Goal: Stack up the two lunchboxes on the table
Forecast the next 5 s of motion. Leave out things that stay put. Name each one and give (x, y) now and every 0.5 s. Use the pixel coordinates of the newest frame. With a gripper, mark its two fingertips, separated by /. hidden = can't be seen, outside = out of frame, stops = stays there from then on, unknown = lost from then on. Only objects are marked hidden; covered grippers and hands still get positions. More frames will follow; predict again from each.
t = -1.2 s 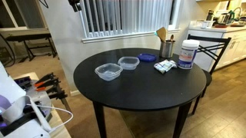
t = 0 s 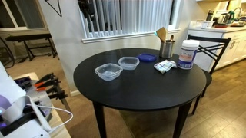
clear plastic lunchbox: (109, 72) (109, 72) (109, 72) (109, 72) (109, 72) (109, 72) (109, 72) (109, 72) (110, 71) (104, 68) (107, 59)
robot gripper: (86, 18)/(93, 21) (94, 27)/(101, 31) (103, 37)/(110, 41) (104, 38)/(112, 42) (105, 46)/(110, 50) (106, 56)/(109, 60) (108, 61)/(110, 65) (110, 67)/(110, 68) (109, 65)/(110, 66) (102, 62)/(103, 62) (105, 53)/(105, 54)

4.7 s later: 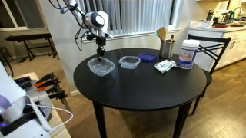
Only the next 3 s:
clear plastic lunchbox: (101, 66) (110, 55) (121, 47) (129, 46) (130, 49) (130, 56) (130, 61)
robot gripper: (100, 60)/(100, 61) (107, 49)/(108, 50) (117, 41)/(118, 41) (124, 41)/(125, 41) (125, 43)/(126, 43) (124, 45)/(127, 45) (124, 46)/(128, 46)

